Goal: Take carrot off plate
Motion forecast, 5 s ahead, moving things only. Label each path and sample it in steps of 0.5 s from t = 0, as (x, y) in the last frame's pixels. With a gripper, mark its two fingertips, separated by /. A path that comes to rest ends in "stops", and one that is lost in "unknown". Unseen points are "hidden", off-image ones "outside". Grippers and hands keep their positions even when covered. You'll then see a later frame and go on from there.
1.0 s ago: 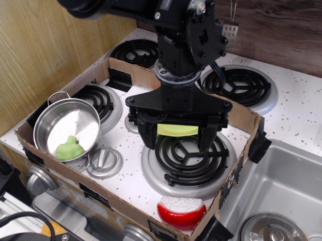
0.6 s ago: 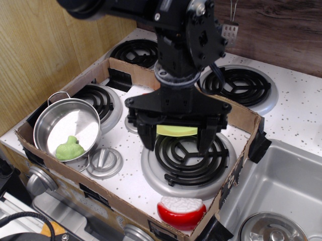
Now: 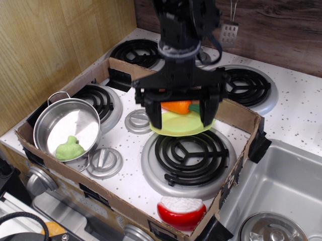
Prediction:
orange toy carrot: (176, 103) (176, 103) (176, 103) (176, 103) (176, 103) (175, 104) (169, 106) (164, 102) (165, 104) (161, 81) (159, 100)
black robot gripper: (157, 128)/(207, 126) (158, 112)/(200, 104) (159, 96)/(193, 82) (153, 101)/(182, 84) (150, 113)/(176, 93) (158, 113)/(182, 91) (164, 123)/(184, 99) (167, 122)/(184, 100) (172, 121)/(186, 108) (172, 101)/(186, 89) (175, 126)/(192, 110)

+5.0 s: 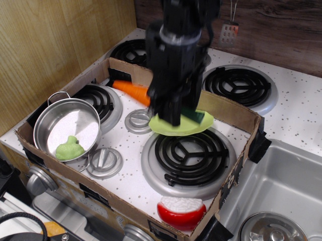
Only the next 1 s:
orange toy carrot: (159, 100) (162, 139) (165, 178)
black robot gripper: (175, 126)/(192, 110) (177, 164)/(192, 150) (179, 202)/(192, 190)

